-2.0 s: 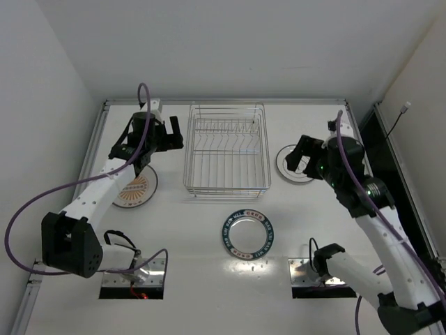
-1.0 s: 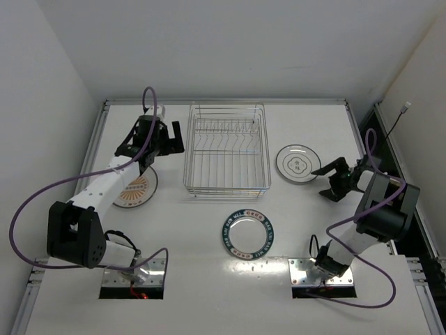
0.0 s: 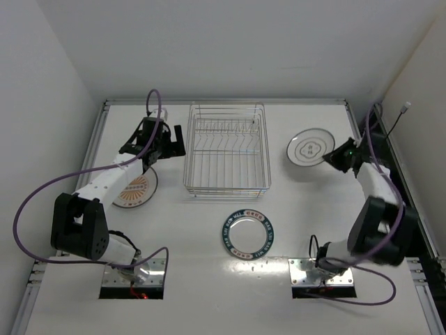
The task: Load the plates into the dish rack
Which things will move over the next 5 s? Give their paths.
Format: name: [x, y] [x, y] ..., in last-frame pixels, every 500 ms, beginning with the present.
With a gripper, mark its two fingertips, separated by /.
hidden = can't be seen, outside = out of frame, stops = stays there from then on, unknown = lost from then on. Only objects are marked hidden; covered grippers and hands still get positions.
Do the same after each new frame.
white plate with thin black rim: [311, 147] [285, 130] [268, 124] [260, 125] [254, 130] stops
plate with green lettered rim: [248, 234] [248, 234] [248, 234] [248, 234] [248, 234] [248, 234] [248, 234] [248, 234] [249, 233] [254, 222] [271, 193]
robot's right gripper: [324, 156]/[324, 156] [305, 117]/[305, 117] [285, 123]/[285, 123] [270, 122]/[270, 122] [264, 126]/[270, 126] [284, 189]/[302, 191] [266, 229]/[285, 235] [267, 231]/[279, 240] [269, 235]/[269, 235] [275, 228]/[275, 228] [295, 200]/[295, 200]

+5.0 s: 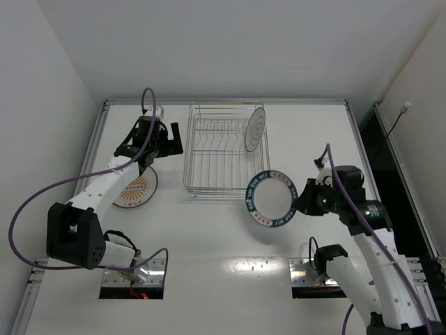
plate with green lettered rim: [272, 199] [266, 140] [250, 108] [251, 116] [252, 117] [254, 118] [253, 123] hidden [248, 129] stops
plate with orange sunburst pattern: [134, 186] [134, 186] [134, 186] [134, 186] [134, 186] [134, 186] [134, 186] [134, 186] [134, 186] [134, 186] [123, 190]
robot's left gripper: [156, 148]/[180, 146] [154, 148]/[178, 145] [154, 148]/[178, 145] [155, 148]/[179, 145] [155, 149]/[179, 146] [156, 149]/[179, 147] [156, 149]/[179, 147] [155, 150]/[179, 147] [145, 161]/[168, 157] [140, 178]/[158, 175] [146, 181]/[146, 181]
robot's right gripper: [293, 205]/[293, 205] [293, 141]/[293, 141] [264, 110]/[264, 110] [264, 116]/[264, 116] [265, 116]/[265, 116] [269, 117]/[269, 117] [264, 119]/[264, 119] [249, 137]/[253, 137] [250, 138]/[268, 140] [248, 163]/[265, 163] [248, 165]/[266, 165]

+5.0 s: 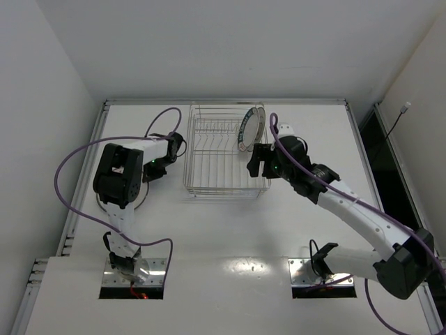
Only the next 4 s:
plate with orange sunburst pattern: [123, 190] [145, 156] [193, 117] [243, 115] [245, 114] [242, 115] [239, 124] stops
robot's left gripper: [145, 181]/[145, 181] [148, 159]/[148, 159] [205, 101]/[205, 101] [247, 109]/[247, 109] [247, 106]/[247, 106] [245, 106]/[245, 106] [244, 121]/[244, 121] [242, 118]/[263, 117] [190, 145]/[218, 147]
robot's right gripper: [249, 165]/[266, 165] [254, 187]/[268, 186] [254, 205]/[266, 205] [252, 207]/[263, 206] [252, 207]/[263, 207] [252, 207]/[263, 207] [251, 207]/[263, 207] [250, 208]/[263, 208] [247, 209]/[266, 208]

